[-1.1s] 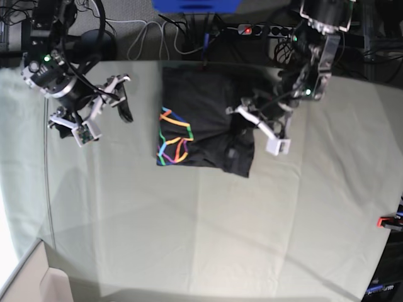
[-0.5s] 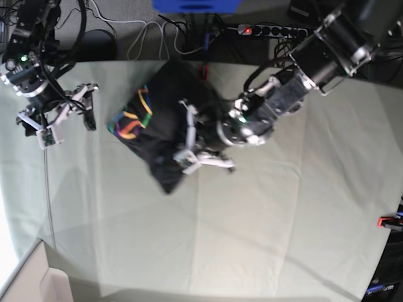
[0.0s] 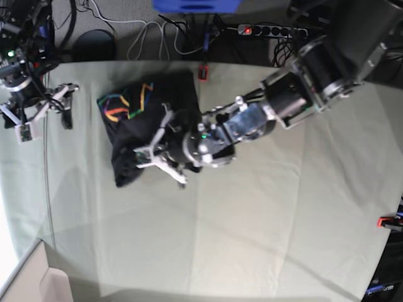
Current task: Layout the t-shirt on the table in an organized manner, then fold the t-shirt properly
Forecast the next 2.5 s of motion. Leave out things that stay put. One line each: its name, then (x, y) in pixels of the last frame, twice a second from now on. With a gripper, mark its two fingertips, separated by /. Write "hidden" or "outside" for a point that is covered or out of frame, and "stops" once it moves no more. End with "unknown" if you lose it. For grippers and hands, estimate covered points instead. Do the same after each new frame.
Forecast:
robot's left gripper: (150, 148)/(149, 145) (140, 159)/(139, 150) (146, 194)/(137, 164) (294, 206)/(265, 201) (340, 95)/(312, 93) (283, 20)/(283, 20)
robot's right gripper: (68, 125)/(39, 131) (61, 124)/(32, 129) (62, 124)/(32, 129) (70, 116)/(41, 121) (62, 102)/(59, 102) (92, 25)/(91, 25)

